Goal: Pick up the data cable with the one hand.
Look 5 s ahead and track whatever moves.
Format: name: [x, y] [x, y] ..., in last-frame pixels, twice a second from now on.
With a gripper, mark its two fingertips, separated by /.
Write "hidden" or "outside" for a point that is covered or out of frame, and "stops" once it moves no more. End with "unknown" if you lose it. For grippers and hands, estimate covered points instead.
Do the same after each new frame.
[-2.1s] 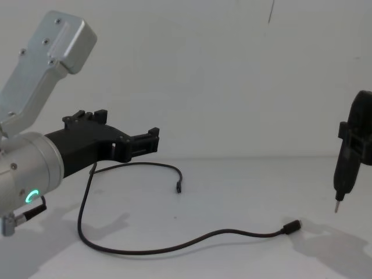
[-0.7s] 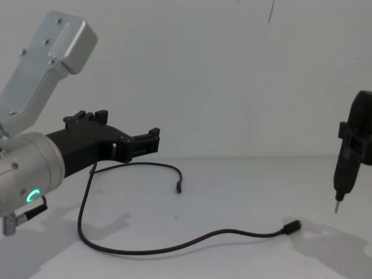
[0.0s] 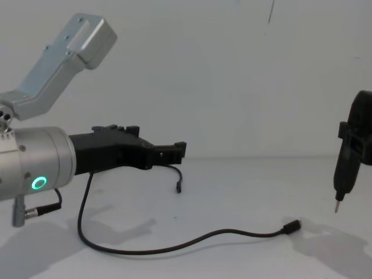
black data cable: [169, 221] [169, 221] [169, 221] [169, 221] [169, 221] [169, 221] [169, 220] [168, 219] [166, 218] [165, 216] [174, 208]
black test pen: [353, 148] [353, 148] [353, 148] [353, 148] [353, 148] [353, 148] [353, 148] [353, 148] [353, 148] [353, 148] [358, 135]
left gripper: [134, 131]/[181, 148] [154, 156]/[195, 173] [180, 169]/[214, 189] [191, 177]/[223, 205] [202, 186]/[232, 220] [209, 194]/[237, 229] [212, 202]/[235, 230] [215, 211]/[232, 230] [218, 214]/[228, 226] [221, 216]/[225, 222] [228, 202]/[231, 207]
right gripper: [342, 130]/[353, 137] [342, 130]/[353, 137] [342, 130]/[353, 137] [342, 130]/[353, 137] [342, 130]/[353, 137] [342, 130]/[353, 137] [342, 130]/[353, 137] [342, 130]/[353, 137] [342, 130]/[353, 137] [342, 130]/[353, 137] [347, 117]/[359, 123]

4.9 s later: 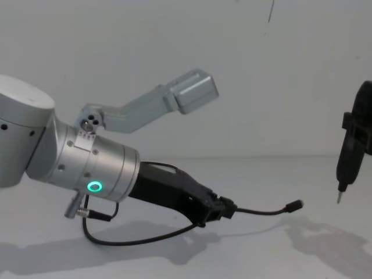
black data cable: [173, 210] [176, 203] [175, 201] stops
black test pen: [356, 138] [363, 122] [359, 110] [357, 108] [355, 106] [352, 104] [346, 106] [343, 108] [340, 109] stops
left gripper: [229, 205]/[232, 210] [225, 189]/[228, 194] [221, 185]/[223, 191] stops
right gripper: [346, 120]/[357, 127] [353, 104]/[365, 110] [352, 91]/[363, 98] [349, 89]/[361, 96] [347, 87]/[359, 94] [345, 85]/[356, 92] [340, 88]/[351, 94] [337, 89]/[348, 96] [333, 91]/[345, 97] stops

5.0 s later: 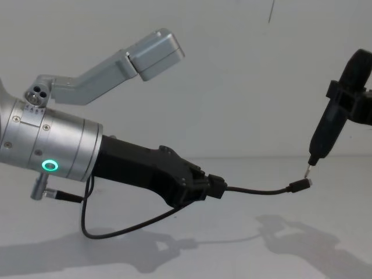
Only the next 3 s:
black data cable: [174, 200] [174, 208] [173, 216] [172, 224] stops
black test pen: [338, 108] [339, 114] [341, 121] [342, 127] [348, 139] [353, 148] [353, 148]
left gripper: [219, 184]/[221, 189] [217, 179]/[226, 192] [214, 174]/[230, 195] [212, 169]/[234, 197] [192, 152]/[225, 180] [169, 135]/[212, 163] [145, 125]/[191, 149]
right gripper: [331, 89]/[342, 95] [332, 96]/[344, 102] [333, 102]/[345, 109] [334, 109]/[346, 116] [339, 120]/[350, 127] [342, 130]/[353, 137] [342, 130]/[353, 137]

